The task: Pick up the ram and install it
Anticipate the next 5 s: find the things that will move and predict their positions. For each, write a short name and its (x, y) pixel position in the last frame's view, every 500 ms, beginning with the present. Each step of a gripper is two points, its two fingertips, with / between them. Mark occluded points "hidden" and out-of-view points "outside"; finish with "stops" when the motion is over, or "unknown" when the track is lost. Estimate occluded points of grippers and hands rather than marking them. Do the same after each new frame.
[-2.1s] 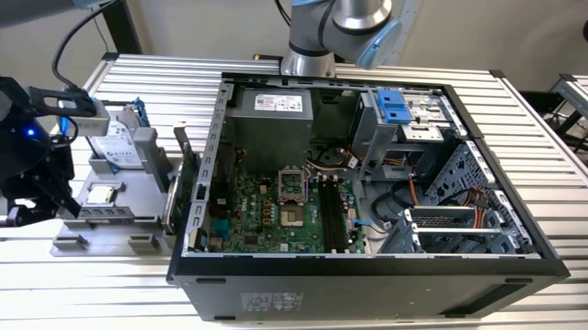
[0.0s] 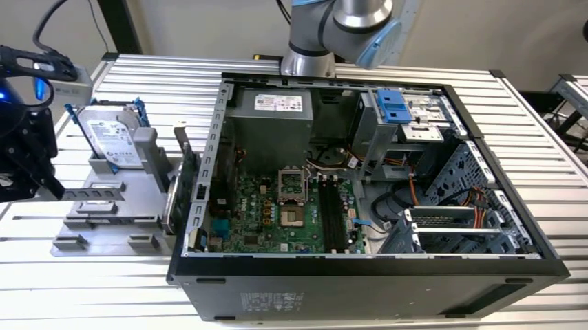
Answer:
RAM stick: (69, 194) (66, 190) (62, 186) (58, 182) (55, 178) (50, 172) (44, 165) (39, 157) stops
gripper: (55, 198)/(55, 198) (52, 195)/(52, 195) (47, 189)/(47, 189) (43, 186)/(43, 186) (40, 182)/(40, 182) (36, 178)/(36, 178) (30, 171)/(30, 171) (22, 161)/(22, 161) stops

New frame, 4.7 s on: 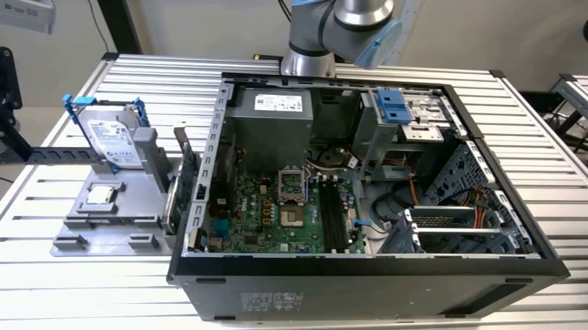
RAM stick: (38, 156) (45, 156) (51, 156) (59, 156) (68, 156) (78, 157) (89, 157) (102, 157) (113, 157) (124, 157) (135, 157)
gripper: (20, 160)/(20, 160) (23, 160)/(23, 160) (32, 160)/(32, 160) (42, 160)/(42, 160) (54, 160)/(54, 160) (67, 160)/(67, 160) (79, 160)/(79, 160) (91, 160)/(91, 160) (103, 160)/(103, 160) (114, 160)/(114, 160) (125, 160)/(125, 160)

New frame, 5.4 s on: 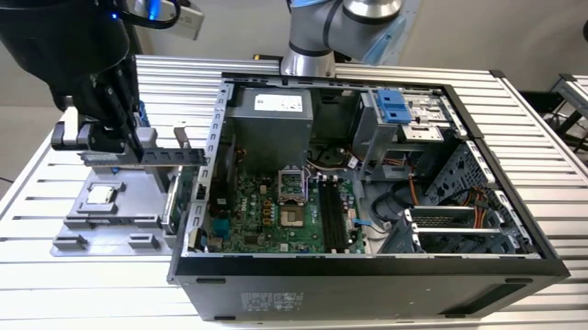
RAM stick: (144, 158) (152, 158) (160, 158) (168, 158) (177, 158) (186, 158) (198, 158) (210, 158) (221, 158) (231, 158) (241, 159)
gripper: (133, 160)/(133, 160) (142, 160)/(142, 160) (151, 160)/(151, 160) (159, 160)/(159, 160) (168, 160)/(168, 160) (177, 160)/(177, 160) (188, 160)/(188, 160) (201, 160)/(201, 160) (211, 160)/(211, 160) (221, 160)/(221, 160) (232, 160)/(232, 160)

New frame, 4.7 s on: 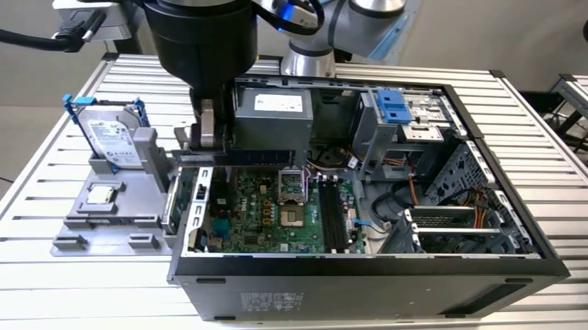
RAM stick: (235, 159) (244, 159) (254, 159) (263, 159) (272, 159) (282, 159) (291, 159) (299, 159) (308, 159) (317, 159) (327, 159)
gripper: (226, 160)/(226, 160) (236, 160)/(236, 160) (246, 160)/(246, 160) (255, 160)/(255, 160) (264, 160)/(264, 160) (274, 160)/(274, 160) (282, 160)/(282, 160) (290, 160)/(290, 160) (297, 160)/(297, 160) (305, 160)/(305, 160) (313, 160)/(313, 160)

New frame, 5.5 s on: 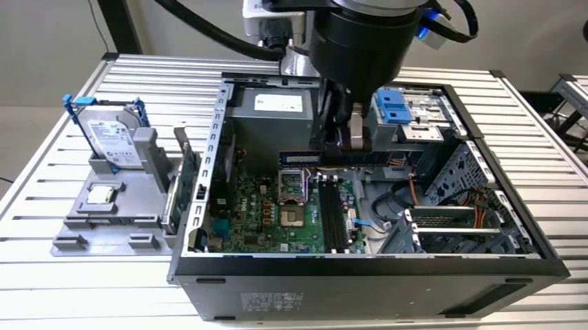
RAM stick: (336, 159) (353, 159) (370, 159) (377, 159) (382, 159) (383, 157) (382, 153) (380, 146) (379, 140) (377, 134) (377, 132)
gripper: (328, 160)/(328, 160) (346, 160)/(346, 160) (361, 160)/(361, 160) (373, 160)/(373, 160) (375, 160)/(375, 160) (375, 159)/(375, 159) (373, 154)/(373, 154) (371, 147)/(371, 147) (368, 139)/(368, 139) (367, 134)/(367, 134) (367, 132)/(367, 132)

